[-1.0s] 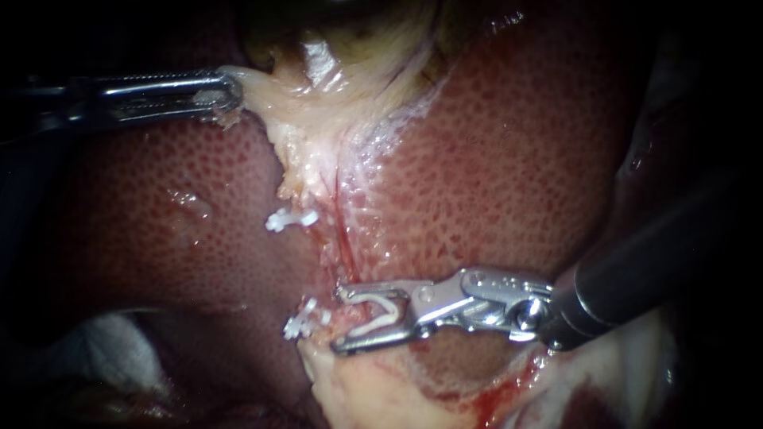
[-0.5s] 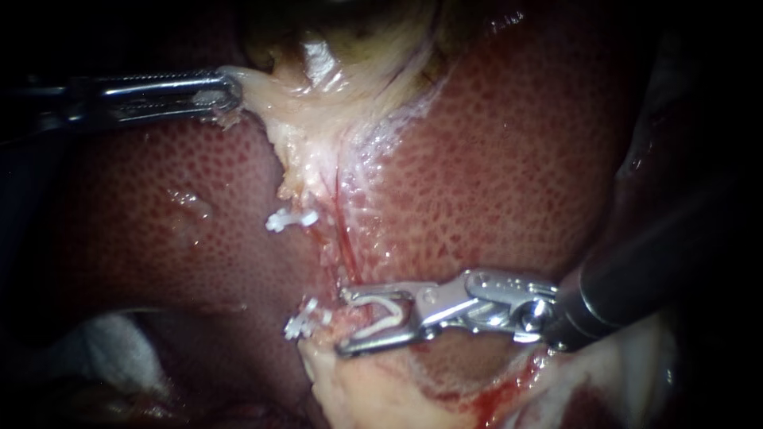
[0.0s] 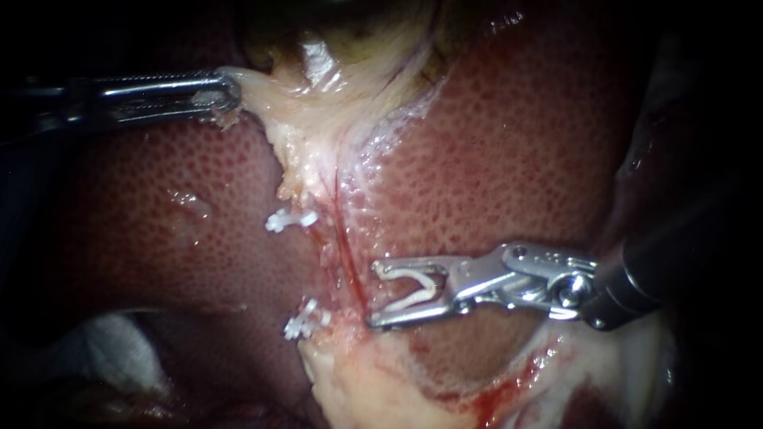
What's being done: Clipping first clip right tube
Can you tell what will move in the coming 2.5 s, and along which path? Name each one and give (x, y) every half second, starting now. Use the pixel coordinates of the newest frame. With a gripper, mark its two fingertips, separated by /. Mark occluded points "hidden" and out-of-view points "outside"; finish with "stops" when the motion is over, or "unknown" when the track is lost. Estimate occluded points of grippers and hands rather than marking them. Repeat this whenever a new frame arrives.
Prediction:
white surgical clip: (407, 288) (387, 295) (368, 301) (356, 306) (355, 314) (358, 307)
right gripper: (377, 267)/(370, 323) (357, 273)/(349, 329) (338, 280)/(328, 336) (326, 286)/(316, 338) (323, 309)/(317, 331) (324, 305)/(321, 318)

